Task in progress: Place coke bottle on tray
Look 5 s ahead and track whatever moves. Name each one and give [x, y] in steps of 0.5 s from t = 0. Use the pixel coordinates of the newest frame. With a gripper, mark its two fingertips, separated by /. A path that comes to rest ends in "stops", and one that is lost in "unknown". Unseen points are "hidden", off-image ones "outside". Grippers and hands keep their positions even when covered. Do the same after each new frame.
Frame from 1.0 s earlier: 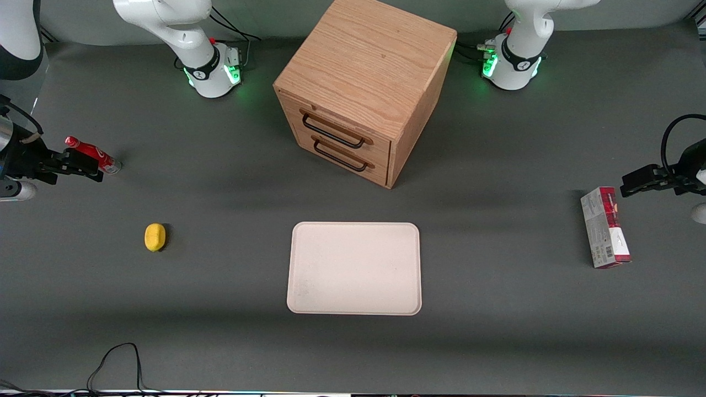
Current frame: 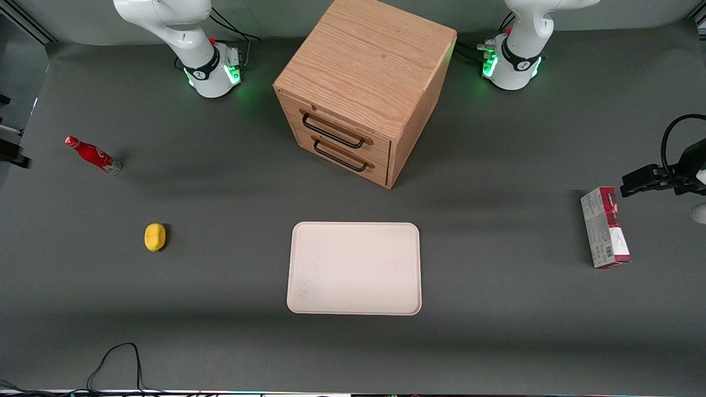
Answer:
red coke bottle: [95, 157] [95, 157] [95, 157] [95, 157] [95, 157] [95, 157] [95, 157] [95, 157] [84, 156] [71, 155] [47, 150]
gripper: outside/[28, 164] outside outside outside/[6, 87] [24, 121]/[56, 120] [46, 138]/[76, 138] [55, 140]/[84, 139] [60, 142]/[88, 141] [72, 145]/[84, 144] [72, 145]/[82, 144] [2, 135]/[14, 133]

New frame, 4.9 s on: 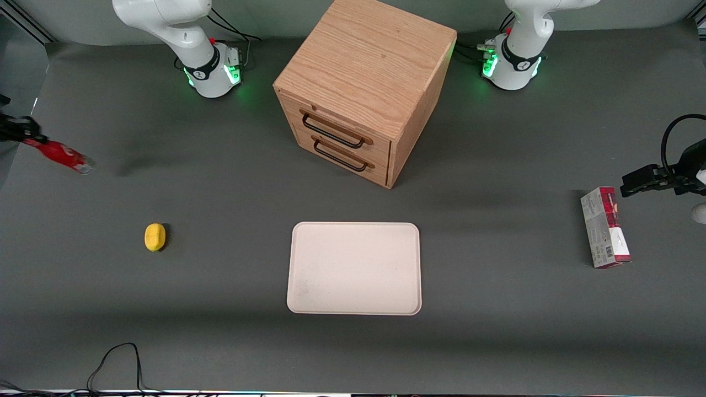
red coke bottle: [62, 154] [11, 138] [84, 175] [183, 210] [261, 227] [291, 258] [299, 273] stops
gripper: [34, 143]/[45, 141] outside outside [167, 202]/[182, 196] [237, 207]/[251, 201] [273, 249]/[285, 244] [285, 266]/[296, 262] [282, 271]/[301, 263] [265, 269]/[300, 254] [202, 217]/[246, 202] [97, 192]/[141, 187]

